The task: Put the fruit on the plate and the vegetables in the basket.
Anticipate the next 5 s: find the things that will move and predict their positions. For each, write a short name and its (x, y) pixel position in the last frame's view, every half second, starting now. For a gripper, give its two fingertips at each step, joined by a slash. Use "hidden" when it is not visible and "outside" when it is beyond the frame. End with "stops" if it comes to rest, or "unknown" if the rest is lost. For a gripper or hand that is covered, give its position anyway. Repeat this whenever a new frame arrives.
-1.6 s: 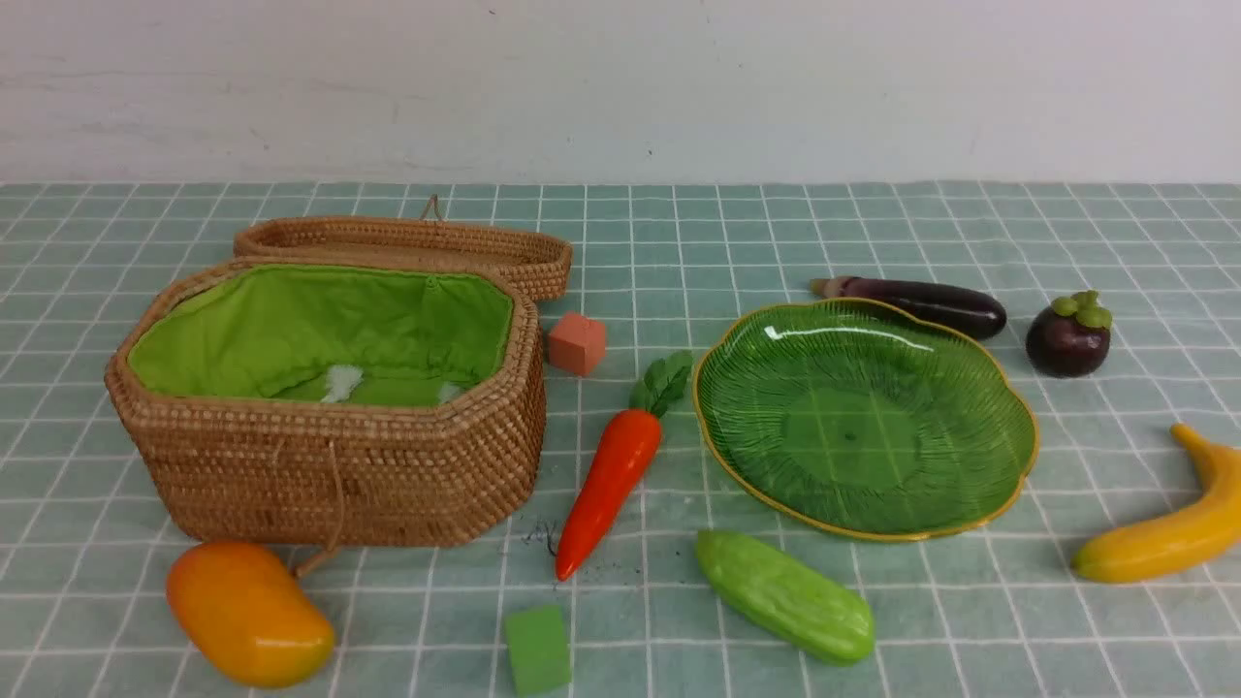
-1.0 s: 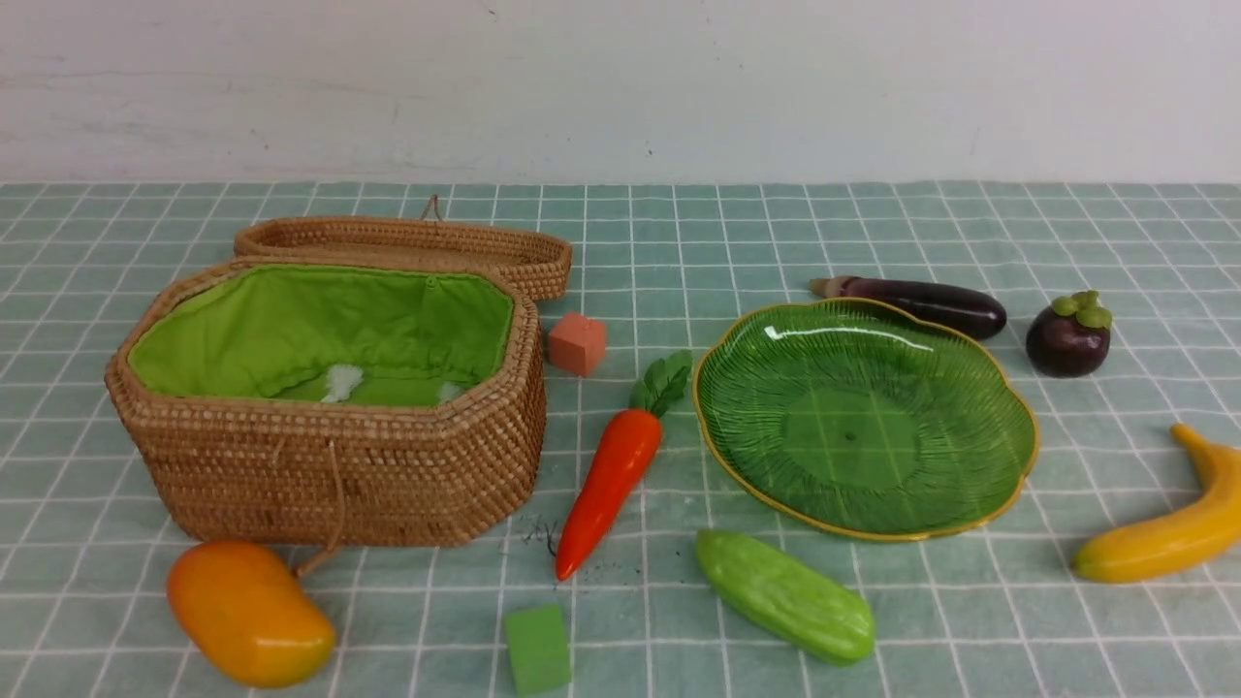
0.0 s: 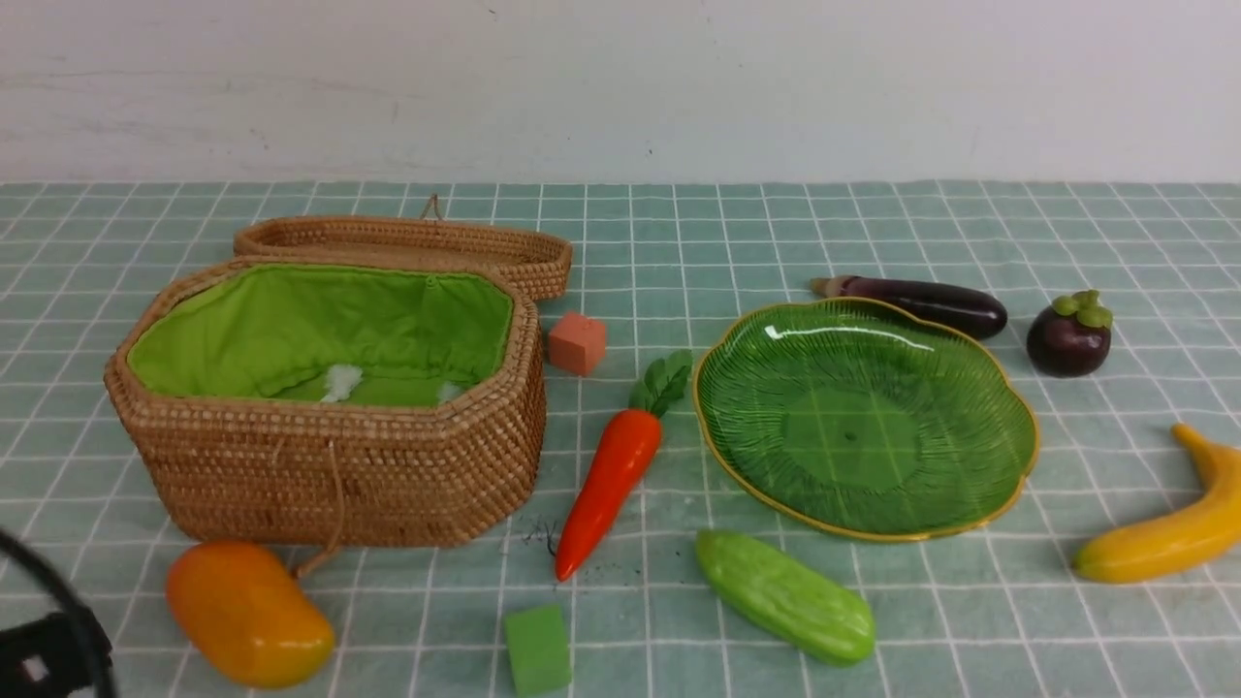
orange mango: (248, 613) (248, 613) (248, 613) (247, 618) (245, 623) (250, 565) (265, 412) (668, 387) (836, 397) (845, 405) (848, 415)
robot's left gripper: (87, 642)/(87, 642) outside outside (169, 682)/(248, 659) (190, 637)/(301, 591) (142, 679)/(251, 638) (107, 454)/(224, 485) (639, 341)/(692, 416) (818, 366)/(870, 424) (799, 342)/(866, 404) (645, 404)/(694, 436)

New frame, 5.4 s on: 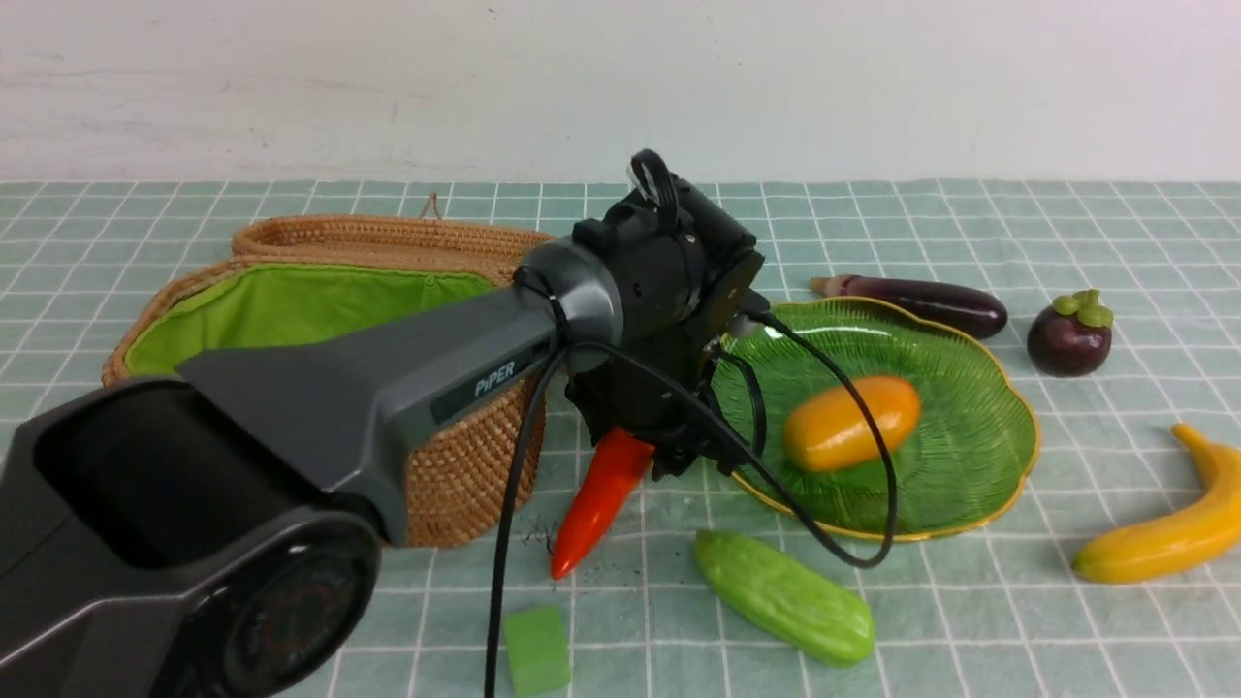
carrot with green leaves: (619, 461) (614, 425) (469, 250) (306, 280) (356, 387) hidden (376, 409) hidden (376, 409) stops
green cucumber: (785, 595) (785, 595) (785, 595) (785, 595) (785, 595) (785, 595) (785, 598) (741, 522) (363, 289) hidden hidden
robot's left gripper: (609, 430)/(661, 467) (600, 455)/(641, 485) (518, 180)/(552, 233) (285, 270)/(292, 323) (404, 284)/(441, 349) (774, 569)/(770, 612) (805, 569)/(788, 647) (762, 486)/(755, 556) (379, 249)/(391, 307) (344, 256)/(395, 342) (437, 191)/(437, 191)
robot's right gripper: outside outside outside outside outside outside outside outside outside outside (1127, 428)/(1162, 420)

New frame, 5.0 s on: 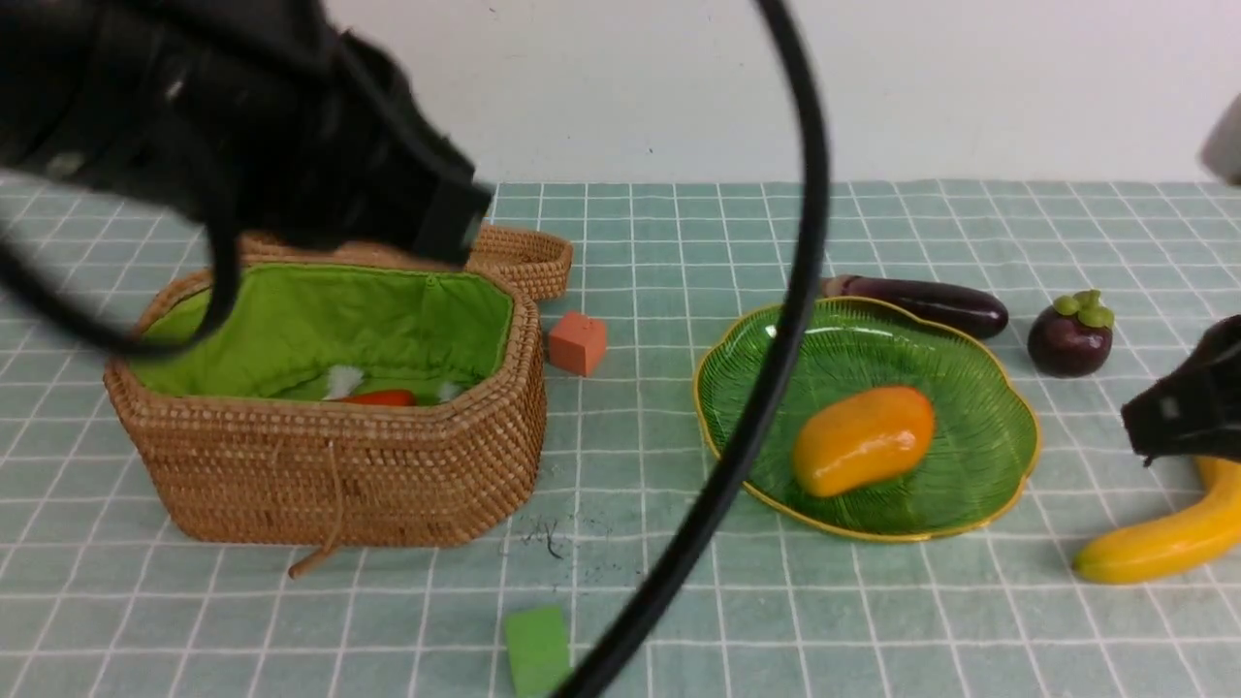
orange mango: (863, 440) (863, 440) (863, 440) (863, 440) (849, 433) (826, 421) (826, 406) (825, 393) (820, 390) (821, 395) (824, 385)
yellow banana: (1179, 520) (1179, 520) (1130, 481) (1047, 416) (980, 401) (923, 421) stops
dark purple mangosteen: (1068, 335) (1068, 335) (1068, 335) (1068, 335) (1068, 335) (1068, 335) (1077, 337) (1078, 324) (1051, 260) (889, 441) (869, 456)
robot's left gripper: (437, 191)/(437, 191) (267, 616)/(267, 616) (248, 639)/(248, 639) (251, 644)/(251, 644) (256, 647)/(256, 647) (257, 624)/(257, 624) (260, 624)/(260, 624) (253, 571)/(255, 573) (252, 569)/(255, 572) stops
robot's right gripper: (1127, 428)/(1162, 420) (1218, 476)/outside (1148, 527)/(1210, 557) (1105, 437)/(1158, 457) (950, 410)/(1010, 430) (1063, 286)/(1135, 277) (1052, 312)/(1131, 319) (1038, 344)/(1106, 351) (984, 268)/(1052, 280) (830, 455)/(899, 450) (849, 438)/(931, 428)

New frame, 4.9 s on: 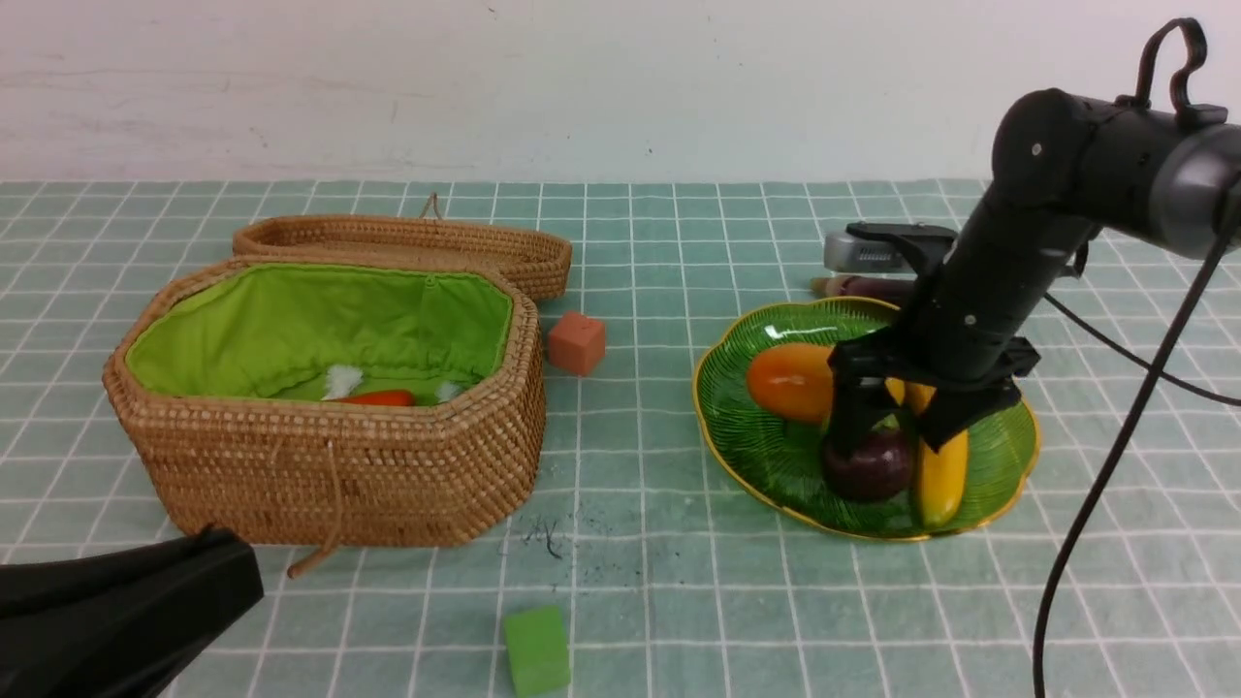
dark purple mangosteen: (869, 458) (873, 450) (855, 442) (816, 444) stops
purple eggplant: (915, 304) (915, 304) (915, 304) (915, 304) (931, 295) (812, 236) (693, 177) (454, 239) (366, 350) (394, 387) (394, 388)
robot's left gripper: (246, 563)/(252, 569) (245, 562)/(253, 571) (245, 562)/(253, 571) (245, 564)/(254, 574) (246, 573)/(256, 584) (245, 573)/(256, 585) (231, 599)/(242, 610) (71, 526)/(80, 527) (55, 507)/(64, 507) (119, 473)/(119, 473) (84, 594)/(84, 594)
robot's right gripper: (837, 445)/(920, 437) (948, 337)/(1001, 322) (1038, 255)/(1069, 248) (926, 264)/(962, 232) (925, 309)/(959, 277) (947, 305)/(974, 283) (835, 135)/(870, 121) (342, 298)/(384, 257) (341, 338)/(408, 269) (680, 162)/(701, 148) (1170, 548)/(1171, 547)

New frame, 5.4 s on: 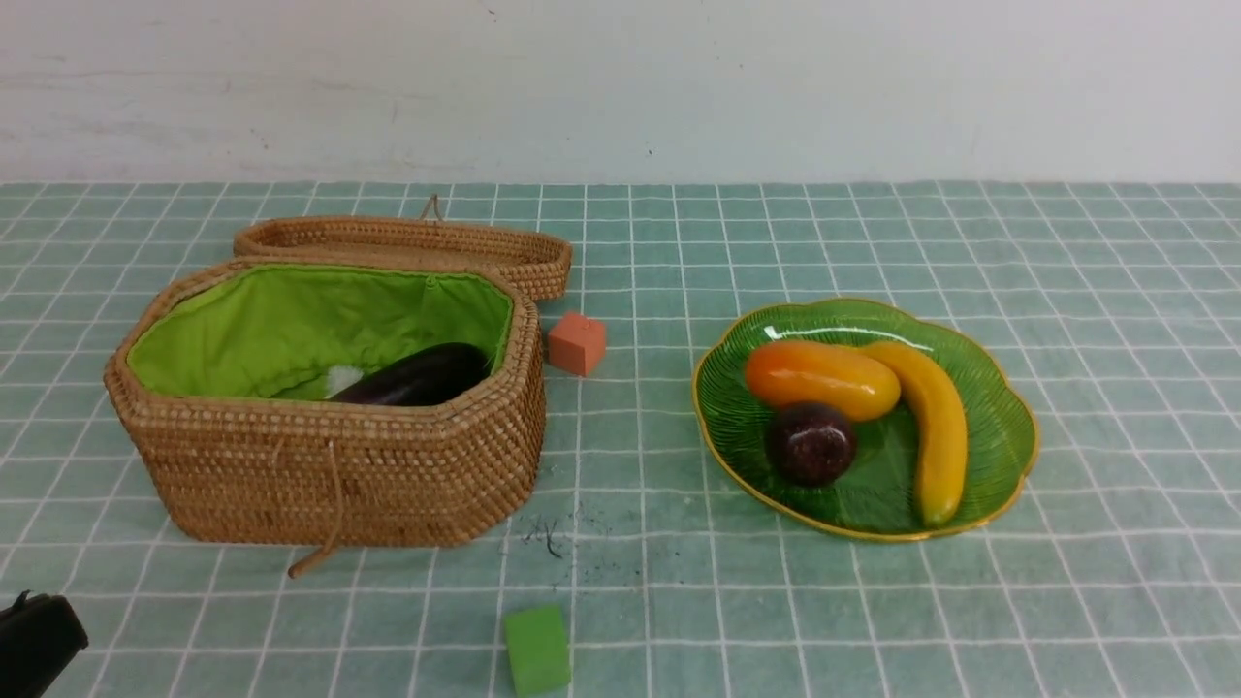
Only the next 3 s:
robot's left gripper: (59, 618)/(59, 618) (23, 653)/(23, 653) (12, 663)/(15, 663) (10, 663)/(16, 663) (23, 630)/(30, 631) outside outside

